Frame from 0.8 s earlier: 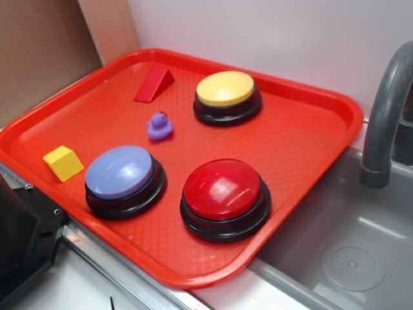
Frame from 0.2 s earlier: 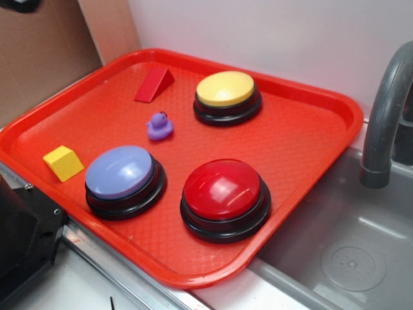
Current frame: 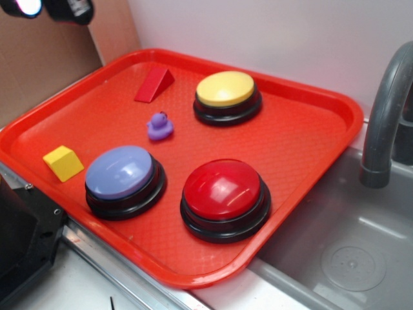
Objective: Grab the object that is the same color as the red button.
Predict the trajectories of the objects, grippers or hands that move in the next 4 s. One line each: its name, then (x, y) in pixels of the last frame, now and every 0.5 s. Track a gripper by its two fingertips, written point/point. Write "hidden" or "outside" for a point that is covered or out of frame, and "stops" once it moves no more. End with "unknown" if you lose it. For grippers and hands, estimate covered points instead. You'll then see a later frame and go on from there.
red wedge block: (155, 85) (155, 85) (155, 85) (155, 85) (155, 85) (155, 85) (155, 85) (150, 87) (110, 75)
robot gripper: (30, 14)/(68, 19) (47, 25)/(91, 25) (66, 37)/(113, 35) (90, 53)/(133, 52) (113, 69)/(154, 70) (131, 83)/(169, 86) (130, 87)/(166, 91) (129, 88)/(160, 92) (94, 76)/(122, 77)

